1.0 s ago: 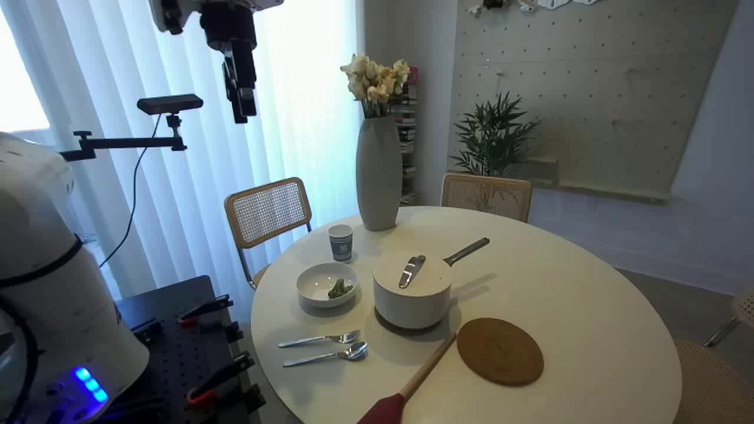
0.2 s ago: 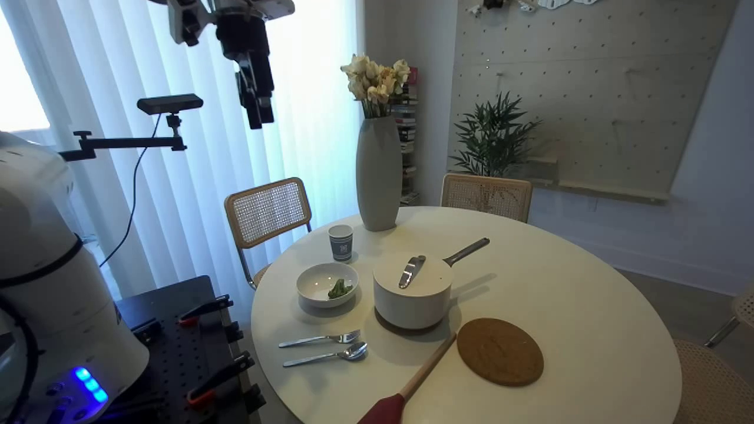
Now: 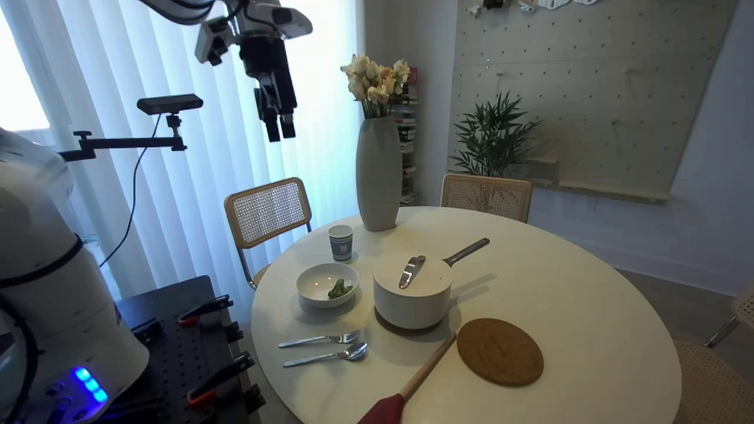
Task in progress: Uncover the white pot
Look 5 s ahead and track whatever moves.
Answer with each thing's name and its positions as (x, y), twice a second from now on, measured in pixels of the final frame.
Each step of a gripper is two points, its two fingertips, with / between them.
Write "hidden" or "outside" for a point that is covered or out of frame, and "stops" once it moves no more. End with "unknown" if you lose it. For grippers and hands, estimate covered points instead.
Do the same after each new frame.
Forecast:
gripper: (292, 139)/(277, 142) (354, 186)/(327, 185) (409, 216)/(374, 214) (420, 236)/(386, 231) (423, 245)/(390, 240) (428, 254)/(395, 249) (430, 261)/(397, 256) (427, 265)/(404, 261) (421, 265)/(413, 263) (422, 264)/(414, 263) (434, 258)/(425, 257)

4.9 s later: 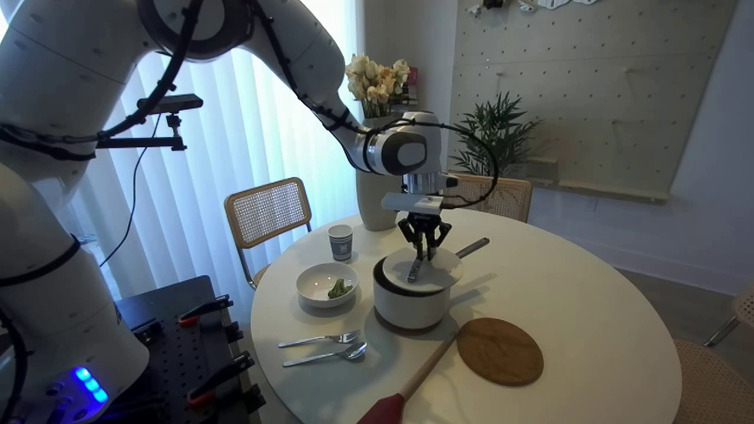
white pot lid with metal handle: (422, 269) (440, 280) (464, 296) (488, 317) (496, 334) (500, 340) (500, 343) (500, 345) stops
gripper: (430, 259)/(421, 258) (446, 265)/(437, 263) (474, 284)/(464, 281) (498, 305)/(487, 301) (505, 324)/(495, 319) (508, 332)/(499, 327) (510, 331)/(501, 326) (507, 336)/(498, 331) (519, 333)/(497, 319) (531, 303)/(497, 285) (505, 246)/(474, 236)

